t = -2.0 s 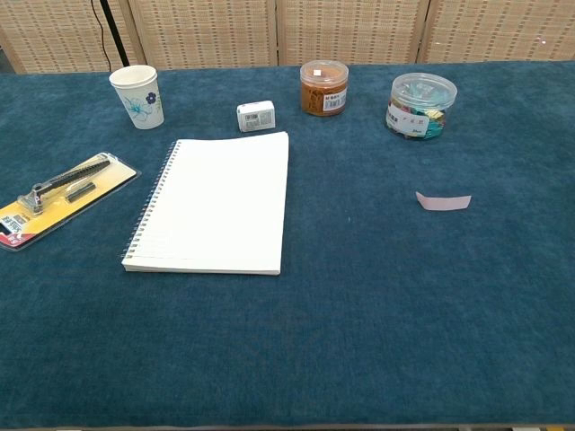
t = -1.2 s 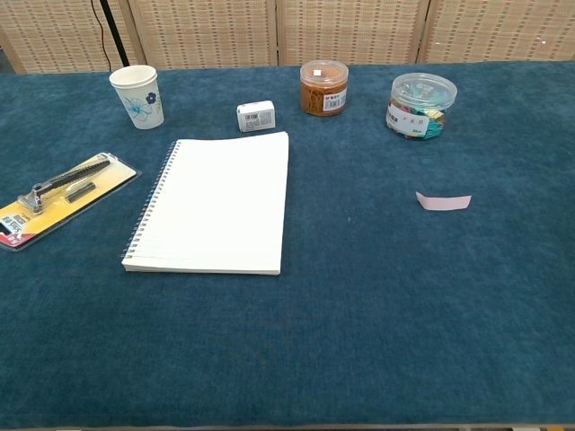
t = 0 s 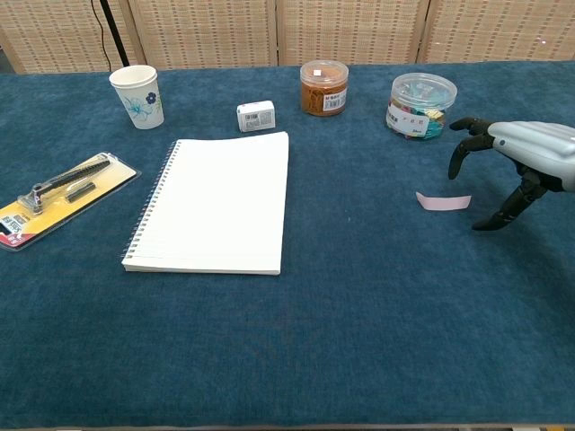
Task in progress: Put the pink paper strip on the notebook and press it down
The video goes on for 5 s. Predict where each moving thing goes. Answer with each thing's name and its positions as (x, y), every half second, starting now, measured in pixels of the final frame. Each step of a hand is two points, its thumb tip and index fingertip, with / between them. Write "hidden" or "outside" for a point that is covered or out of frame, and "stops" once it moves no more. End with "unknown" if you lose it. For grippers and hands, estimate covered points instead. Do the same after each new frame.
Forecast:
pink paper strip: (443, 203) (443, 203) (443, 203) (443, 203) (444, 202) (434, 192) (407, 170) (323, 159) (245, 199) (240, 202) (251, 193)
right robot hand: (474, 227)/(452, 177) (474, 215)/(461, 181) (462, 204)/(453, 187) (459, 210)/(452, 194) (455, 207)/(454, 198) (444, 196)/(445, 190) (418, 174)/(420, 168) (336, 161)/(338, 154) (262, 198)/(261, 191) (254, 202)/(253, 197) (263, 194)/(263, 189)

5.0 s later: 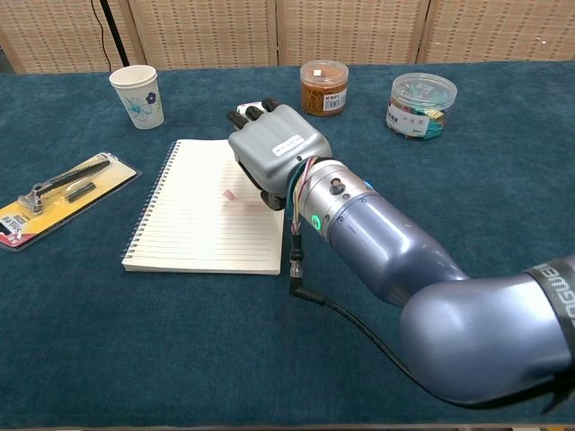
pink paper strip: (251, 193) (252, 193) (252, 193) (252, 193) (252, 193) (252, 193) (252, 193) (252, 193) (252, 193) (252, 197) (255, 205)
left robot hand: outside outside outside outside outside (35, 206)/(110, 99) (108, 210)/(167, 129) (167, 223)/(214, 154) (198, 243)/(241, 179) (203, 261)/(248, 195) (188, 268)/(238, 199)
right robot hand: (263, 194)/(263, 189) (256, 188)/(219, 141) (329, 144)/(275, 49) (491, 114)/(481, 0) outside outside outside outside outside outside outside

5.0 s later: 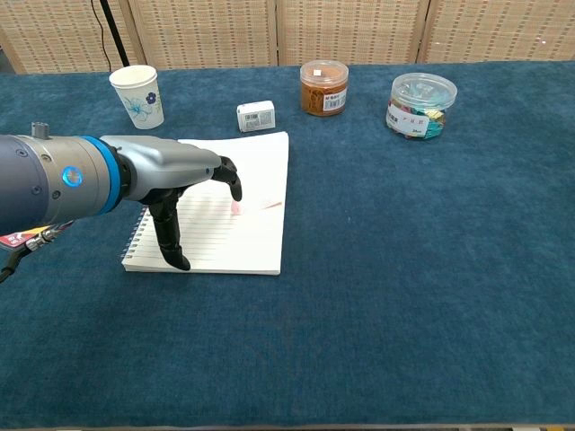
pink paper strip: (255, 205) (254, 205) (248, 201) (246, 200) (243, 198) stops
left robot hand: (188, 268)/(238, 199) (189, 273)/(238, 207) (182, 275)/(232, 210) (181, 276)/(231, 210) (180, 279)/(230, 212) (178, 277)/(226, 211) (180, 283)/(231, 215) (173, 276)/(223, 210) (174, 280)/(226, 213) (170, 279)/(222, 213) (175, 274)/(226, 207)

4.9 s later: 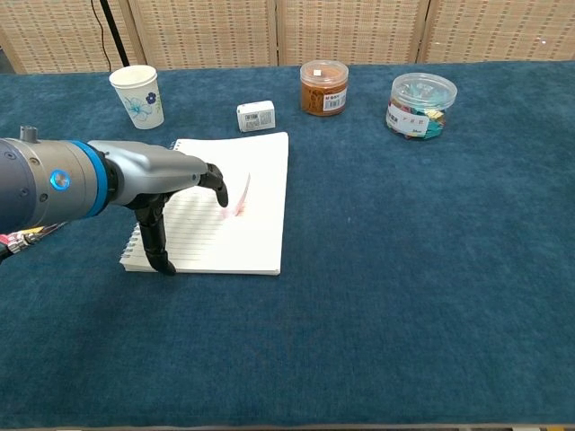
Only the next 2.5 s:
left robot hand: (173, 273)/(225, 206) (180, 277)/(230, 211) (187, 276)/(234, 210) (184, 268)/(231, 202) (153, 230)/(208, 145) (54, 183)/(101, 82)

